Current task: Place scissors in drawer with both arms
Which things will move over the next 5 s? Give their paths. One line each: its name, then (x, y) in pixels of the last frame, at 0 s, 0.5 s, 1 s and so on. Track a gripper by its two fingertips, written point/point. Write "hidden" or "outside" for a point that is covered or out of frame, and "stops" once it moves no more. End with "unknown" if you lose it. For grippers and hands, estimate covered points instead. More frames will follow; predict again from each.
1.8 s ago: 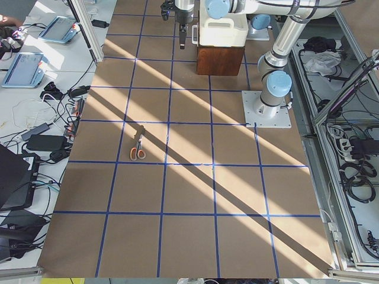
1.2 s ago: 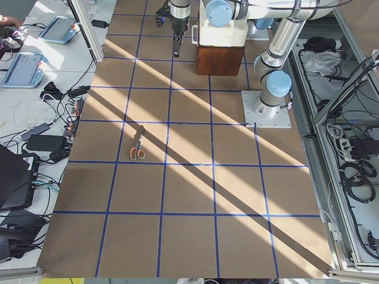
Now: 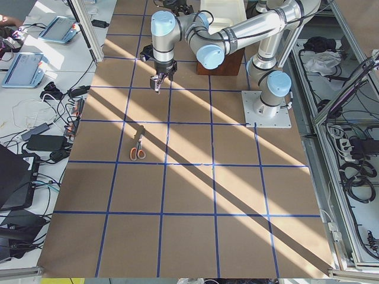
wooden drawer with white handle: (211, 39) (211, 39) (211, 39) (211, 39) (211, 39) (211, 39) (210, 39) (205, 39) (200, 39) (196, 39) (192, 39)
robot's left gripper: (157, 95)/(169, 84) (153, 99)/(168, 89) (147, 114)/(164, 108) (140, 126)/(158, 124) (135, 135)/(152, 135) (131, 141)/(148, 142) (130, 144)/(147, 145) (132, 143)/(147, 144) (132, 143)/(147, 144) (134, 144)/(148, 145) (137, 144)/(145, 145)
robot's right gripper: (192, 26)/(179, 26) (191, 30)/(178, 33) (192, 32)/(179, 37) (194, 35)/(182, 39) (196, 36)/(183, 41) (196, 37)/(185, 42) (194, 39)/(185, 42) (188, 39)/(180, 42) (183, 40)/(175, 43) (179, 39)/(171, 42) (176, 40)/(168, 42)

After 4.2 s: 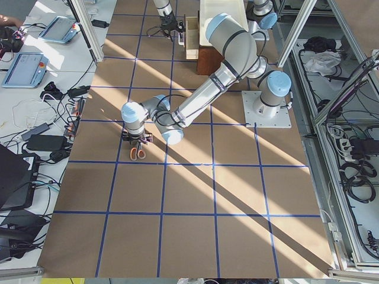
orange-handled scissors: (139, 147) (137, 143) (136, 139) (135, 135) (137, 112) (146, 89) (156, 67) (165, 50) (172, 44) (176, 41) (180, 38)
wooden drawer with white handle: (198, 39) (194, 39) (191, 39) (187, 39) (184, 39) stops
robot's left gripper: (133, 143)/(147, 144) (135, 144)/(147, 145) (137, 144)/(143, 144) (134, 132)/(140, 133) (137, 110)/(143, 111) (144, 87)/(150, 88) (154, 64)/(159, 64) (163, 49)/(169, 48) (171, 45)/(176, 44) (178, 38)/(183, 37) (181, 35)/(186, 35)
robot's right gripper: (181, 40)/(173, 43) (178, 39)/(170, 42) (174, 41)/(166, 43) (171, 41)/(163, 43) (169, 41)/(161, 43) (167, 42)/(159, 44) (166, 42)/(158, 44) (166, 40)/(157, 41) (165, 24)/(151, 24) (172, 9)/(159, 7) (183, 4)/outside

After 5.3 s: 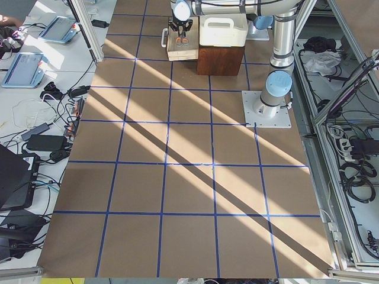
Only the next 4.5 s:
orange-handled scissors: (182, 37) (179, 45) stops
robot's left gripper: (180, 37)/(185, 37) (179, 39)/(184, 39) (171, 34)/(185, 33) (166, 33)/(178, 27) (164, 34)/(174, 24) (165, 44)/(173, 32) (169, 54)/(175, 41) (173, 55)/(173, 42) (177, 55)/(175, 42) (178, 55)/(177, 43)
robot's right gripper: (186, 3)/outside outside outside outside outside outside stops

